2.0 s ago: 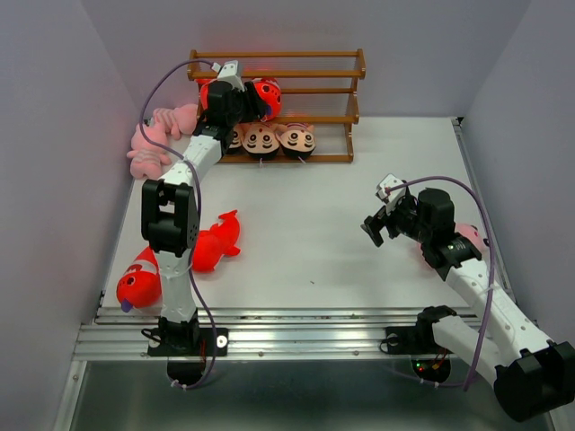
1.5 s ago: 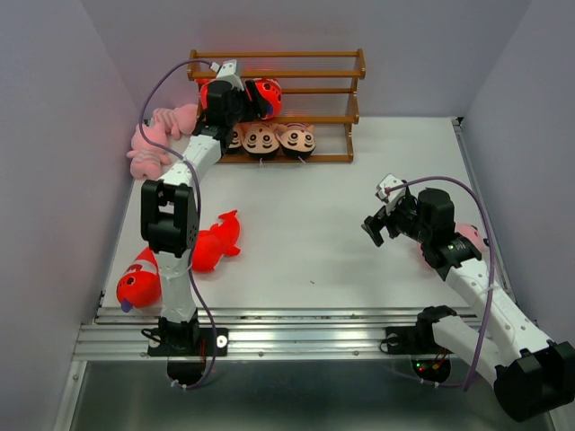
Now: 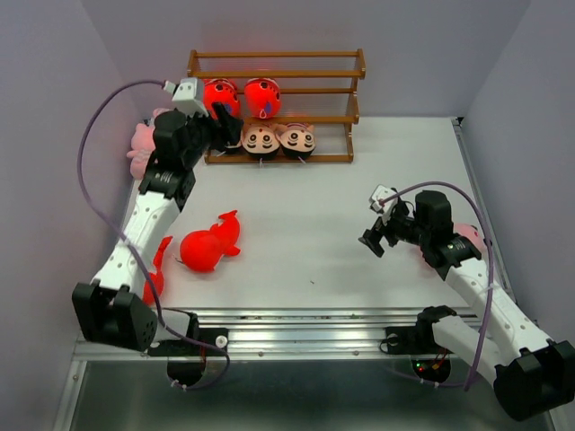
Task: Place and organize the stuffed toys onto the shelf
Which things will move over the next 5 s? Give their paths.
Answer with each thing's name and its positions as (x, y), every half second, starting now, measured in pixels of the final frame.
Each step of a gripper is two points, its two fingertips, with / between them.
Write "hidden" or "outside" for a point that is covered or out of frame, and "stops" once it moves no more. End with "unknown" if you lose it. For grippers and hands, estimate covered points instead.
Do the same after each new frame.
red shark plush: (211, 245) (211, 245) (211, 245) (213, 243) (252, 238) (303, 243) (310, 229) (315, 218) (320, 219) (348, 224) (362, 228)
robot's left gripper: (220, 121)/(242, 121) (189, 206)/(205, 192) (190, 243)/(207, 223) (201, 247)/(208, 240) (240, 236)/(240, 235) (286, 236)/(286, 236) (295, 218)/(296, 219) (303, 215)/(304, 216) (287, 219)/(305, 222) (269, 221)/(283, 225) (316, 233)/(325, 228)
robot's right gripper: (358, 237)/(375, 210) (354, 255)/(364, 226) (354, 255)/(364, 226) (355, 254)/(365, 225) (355, 254)/(365, 225) (347, 252)/(349, 225) (338, 256)/(338, 233) (328, 232)/(337, 211) (330, 219)/(331, 218) (366, 225)/(366, 222) (380, 229)/(379, 226)

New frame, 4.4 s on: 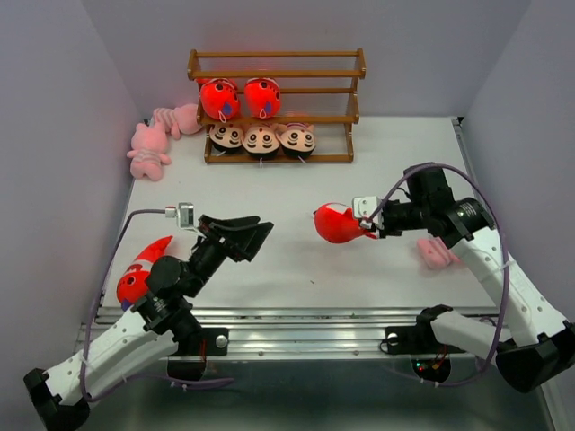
red shark plush: (345, 224) (359, 228) (363, 229) (361, 229) (354, 225) (332, 210) (306, 190) (314, 194) (322, 197) (329, 207) (333, 225)
robot's left gripper: (260, 217)/(273, 222) (310, 236)/(321, 232) (326, 233)/(334, 226) (334, 236)/(343, 229) (341, 231)/(341, 231) (304, 215)/(305, 215) (289, 207)/(290, 206) (305, 212)/(306, 211) (316, 216)/(316, 215) (291, 238)/(297, 235) (296, 243)/(304, 248)
robot's right gripper: (362, 225)/(362, 221) (379, 226)/(378, 223) (375, 231)/(374, 228) (371, 234)/(370, 232) (370, 233)/(369, 230) (364, 241)/(367, 204) (334, 227)/(346, 208) (323, 197)/(334, 195) (329, 190)/(331, 190) (335, 201)/(335, 198) (337, 221)/(336, 218)

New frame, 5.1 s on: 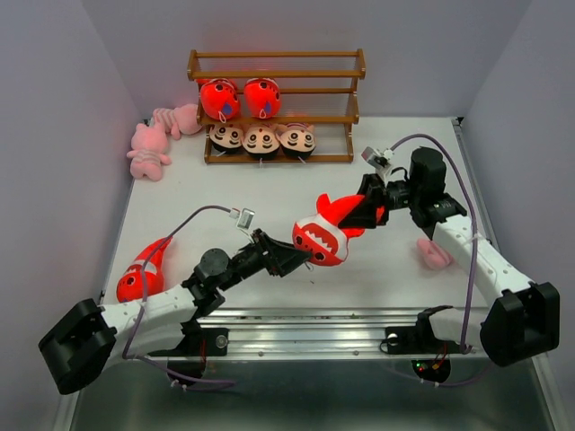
red shark plush: (333, 229) (334, 233) (314, 202) (295, 171) (302, 143) (309, 115) (306, 103) (299, 99) (300, 98) (297, 98) (293, 97)
robot's left gripper: (303, 246)/(312, 252) (312, 248)/(315, 251) (310, 232)/(310, 232) (281, 189)/(281, 189) (301, 151)/(301, 151) (306, 136)/(306, 135) (304, 120)/(304, 119) (297, 110)/(298, 109) (301, 110)/(301, 109) (295, 105)/(295, 104) (292, 106)/(292, 105)
robot's right gripper: (338, 224)/(336, 220) (340, 229)/(338, 225) (346, 245)/(343, 218) (366, 210)/(391, 193) (376, 207)/(404, 193) (377, 205)/(406, 191) stops

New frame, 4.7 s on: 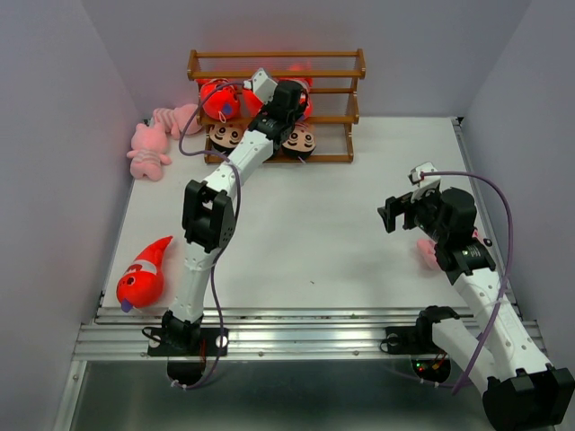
robot's left gripper: (294, 106)/(294, 105) (289, 105)/(290, 105) (287, 106)/(288, 105) (284, 109)/(291, 103) (283, 110)/(291, 103) (280, 111)/(293, 99) (280, 110)/(294, 97) (278, 110)/(296, 94) (276, 112)/(295, 95) (260, 106)/(285, 95) (176, 148)/(200, 136)
robot's right gripper: (379, 207)/(408, 193) (380, 206)/(410, 193) (380, 206)/(410, 193) (380, 206)/(410, 193) (381, 206)/(411, 193) (381, 206)/(411, 193) (381, 206)/(411, 193) (382, 205)/(412, 193) (382, 205)/(412, 193) (379, 209)/(408, 193) (366, 236)/(383, 210)

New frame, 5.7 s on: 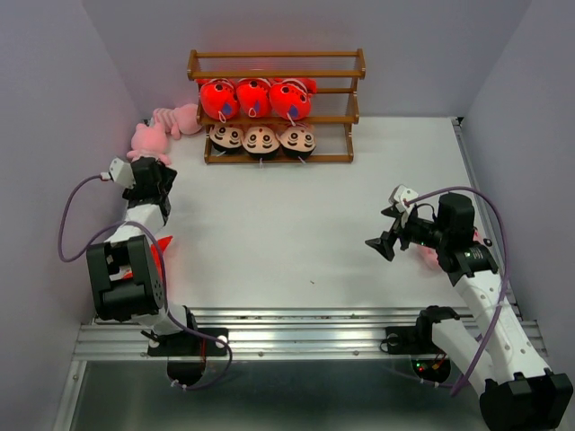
red shark plush: (143, 277) (143, 277) (135, 282) (124, 289) stops
robot's left gripper: (156, 191)/(166, 171) (148, 225)/(162, 201) (154, 265)/(169, 244) (164, 249)/(164, 249) (169, 238)/(169, 238) (137, 250)/(151, 221) (129, 271)/(139, 239) (121, 288)/(125, 257) (127, 295)/(125, 264) (122, 302)/(118, 273) (127, 293)/(127, 293)

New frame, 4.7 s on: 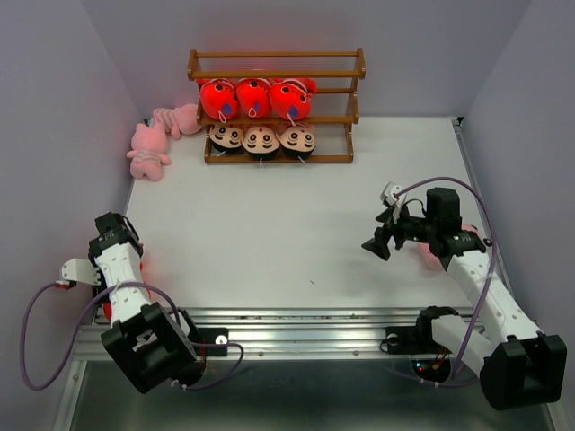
red shark plush: (126, 289) (127, 286) (155, 212) (266, 219) (330, 261) (325, 239) (322, 221) (326, 208) (334, 204) (334, 214) (340, 237)
robot's left gripper: (127, 302)/(124, 280) (127, 291)/(127, 291) (147, 222)/(147, 222) (246, 218)/(246, 218) (314, 247)/(314, 247) (312, 232)/(312, 232) (299, 212)/(299, 212) (312, 212)/(312, 212) (303, 215)/(321, 213) (267, 205)/(292, 223) (290, 225)/(306, 255)
robot's right gripper: (361, 244)/(375, 219) (362, 244)/(376, 219) (362, 244)/(376, 219) (360, 245)/(373, 220) (359, 246)/(361, 220) (358, 244)/(364, 221) (350, 225)/(358, 214) (340, 224)/(347, 214) (339, 217)/(340, 216) (349, 220)/(349, 217) (357, 245)/(357, 242)

